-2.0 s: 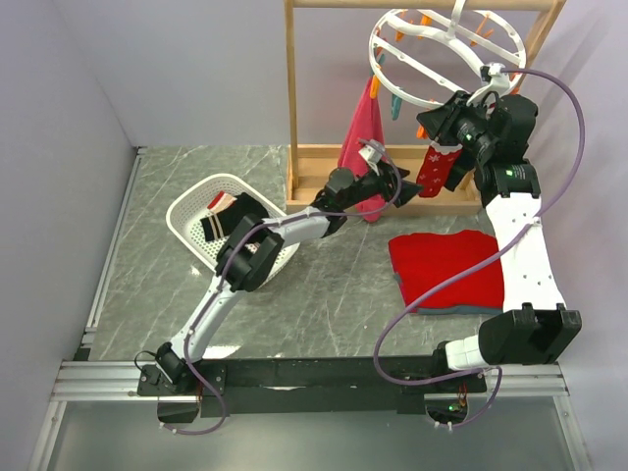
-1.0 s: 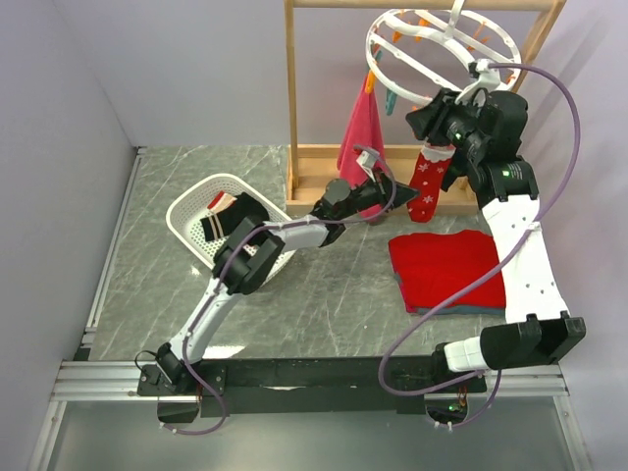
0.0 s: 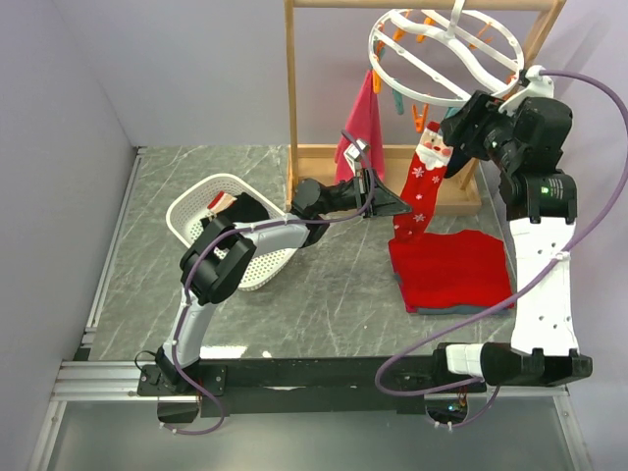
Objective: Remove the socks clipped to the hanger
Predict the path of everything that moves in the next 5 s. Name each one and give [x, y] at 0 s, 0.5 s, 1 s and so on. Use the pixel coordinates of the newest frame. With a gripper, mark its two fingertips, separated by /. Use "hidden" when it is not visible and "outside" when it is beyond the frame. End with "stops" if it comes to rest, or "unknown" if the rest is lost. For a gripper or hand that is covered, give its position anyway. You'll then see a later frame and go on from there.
red Santa sock: [423, 183] [422, 183] [422, 188] [421, 199] [412, 236] [389, 242] [309, 203] [224, 185] [225, 184] [242, 201] [243, 203]
robot's left gripper: [412, 209]/[412, 209] [411, 210]/[411, 210] [411, 211]/[411, 211] [414, 214]/[414, 214] [415, 218]/[415, 218] [392, 231]/[392, 231] [315, 188]/[315, 188] [228, 162]/[228, 162] [224, 162]/[224, 162] [254, 207]/[253, 198] [238, 192]/[240, 178]
robot's right gripper: [442, 122]/[473, 132] [434, 116]/[459, 122] [429, 111]/[448, 112] [428, 114]/[439, 114] [434, 112]/[439, 112] stops

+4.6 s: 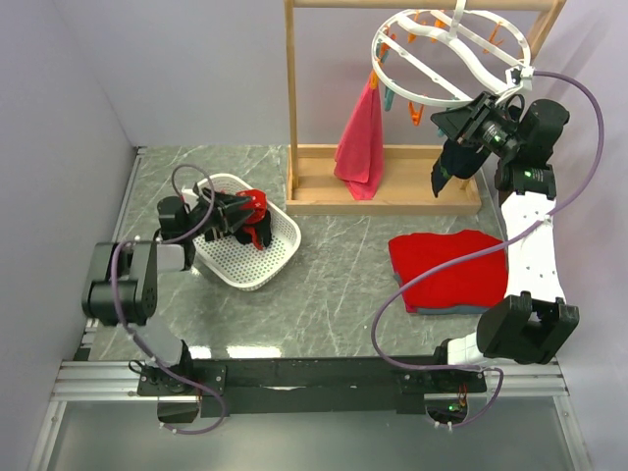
navy Santa sock: [458, 152] [456, 153] [454, 153] [453, 153] [453, 153] [454, 154] [450, 156] [442, 164] [433, 177] [429, 180] [425, 184]
robot's left gripper: [252, 209]/[251, 197] [243, 192]/[246, 180] [345, 182]/[356, 185] [408, 183]/[425, 195] [429, 183]/[447, 197] [433, 173]/[448, 182] [437, 186]/[437, 186] [435, 187]/[435, 187] [418, 203]/[418, 203] [415, 202]/[415, 202] [412, 210]/[412, 210]
robot's right gripper: [433, 115]/[439, 116] [432, 116]/[437, 117] [423, 117]/[428, 118] [420, 113]/[425, 115] [417, 112]/[423, 114] [416, 112]/[422, 113] [415, 115]/[421, 116] [410, 119]/[430, 122] [432, 141]/[463, 148] [447, 112]/[481, 122] [447, 114]/[473, 121]

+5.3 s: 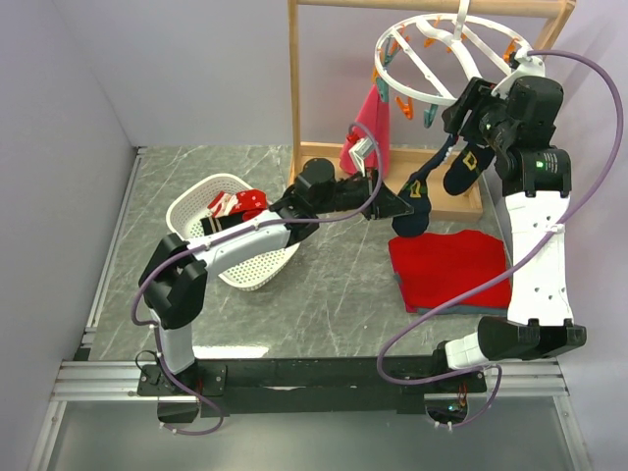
navy Santa sock: [425, 184] [432, 183] [376, 241] [310, 249] [232, 213] [216, 195] [222, 200] [234, 208] [235, 208] [227, 200] [217, 213]
robot's left gripper: [413, 209]/[413, 209] [421, 213]/[421, 213] [404, 232]/[404, 232] [330, 248]/[330, 248] [230, 199]/[230, 199] [213, 178]/[213, 177] [225, 187]/[228, 181] [232, 191]/[241, 180] [243, 197]/[243, 197] [219, 160]/[221, 159] [227, 226]/[246, 213]
robot's right gripper: [445, 113]/[471, 119] [457, 114]/[461, 114] [466, 114]/[468, 114] [464, 112]/[468, 114] [461, 112]/[465, 114] stops

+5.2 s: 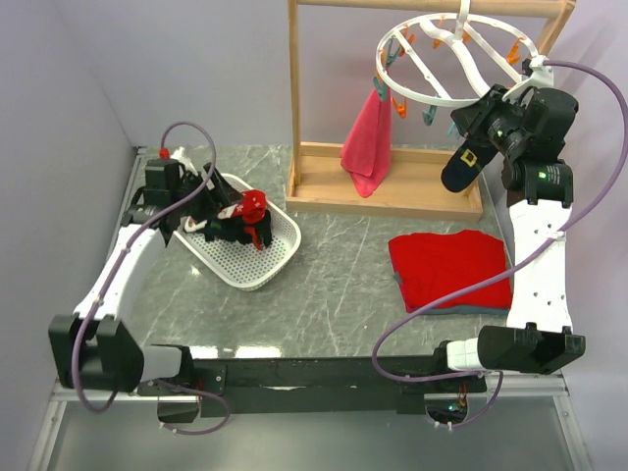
navy Santa sock: [214, 222] [212, 238] stops
navy Santa sock: [475, 152] [475, 151] [468, 154] [468, 153] [466, 153] [464, 155] [463, 159] [458, 161] [445, 161] [439, 159] [438, 161]
robot's left gripper: [221, 210]/[242, 198] [272, 197]/[290, 195] [367, 175]/[387, 188] [419, 172]/[440, 194] [438, 165]/[462, 188] [445, 177]/[445, 177] [433, 191]/[433, 191] [430, 203]/[430, 203] [406, 191]/[406, 191] [398, 188]/[398, 188] [399, 191]/[399, 191]
robot's right gripper: [456, 113]/[460, 114] [450, 113]/[454, 114] [437, 109]/[441, 110] [436, 100]/[440, 102] [434, 102]/[438, 104] [433, 102]/[437, 104] [422, 109]/[437, 114] [409, 126]/[437, 134] [439, 146]/[477, 157] [466, 112]/[501, 127] [461, 109]/[483, 116]

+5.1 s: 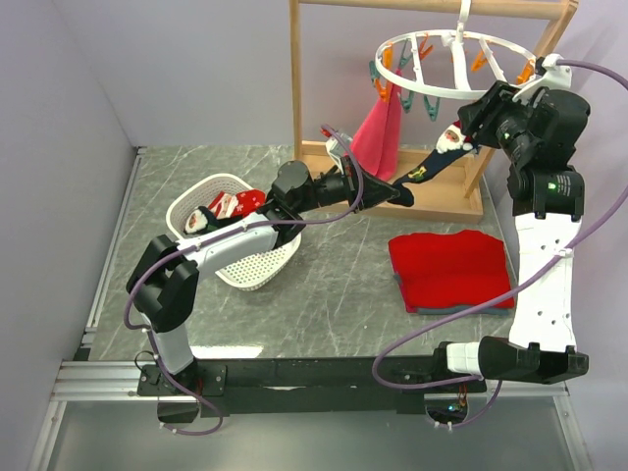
navy Santa sock: [438, 161] [435, 168] [356, 220] [282, 199] [209, 184] [196, 178] [211, 181] [219, 193] [223, 215] [226, 234] [225, 234]
robot's left gripper: [399, 191]/[399, 191] [399, 194]/[399, 194] [386, 203]/[386, 203] [282, 187]/[282, 187] [195, 169]/[195, 169] [192, 152]/[192, 152] [216, 174]/[216, 174] [218, 152]/[218, 152] [232, 222]/[237, 213] [214, 228]/[230, 208] [235, 209]/[254, 195]
robot's right gripper: [462, 109]/[483, 115] [468, 107]/[474, 109] [467, 107]/[473, 109] [467, 108]/[473, 109] [466, 107]/[472, 108] [463, 107]/[469, 109] [461, 108]/[468, 110] [461, 108]/[467, 110] [457, 109]/[463, 111] [434, 112]/[457, 121] [448, 144]/[481, 162]

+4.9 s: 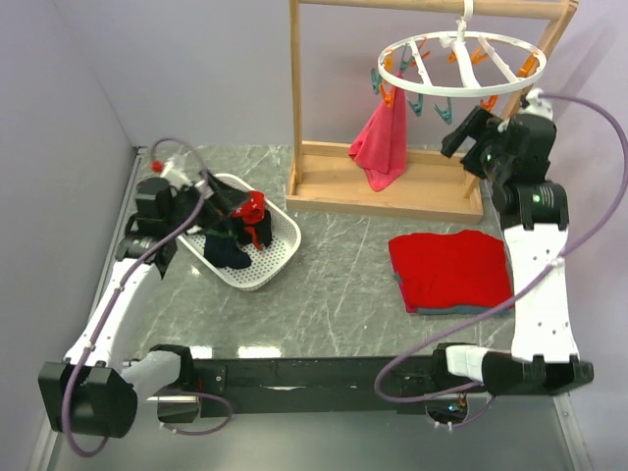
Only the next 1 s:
robot's left gripper: [229, 210]/[248, 195] [311, 236]/[330, 238] [274, 278]/[282, 289]
robot's right gripper: [447, 139]/[480, 158] [398, 213]/[429, 222] [325, 286]/[346, 281]

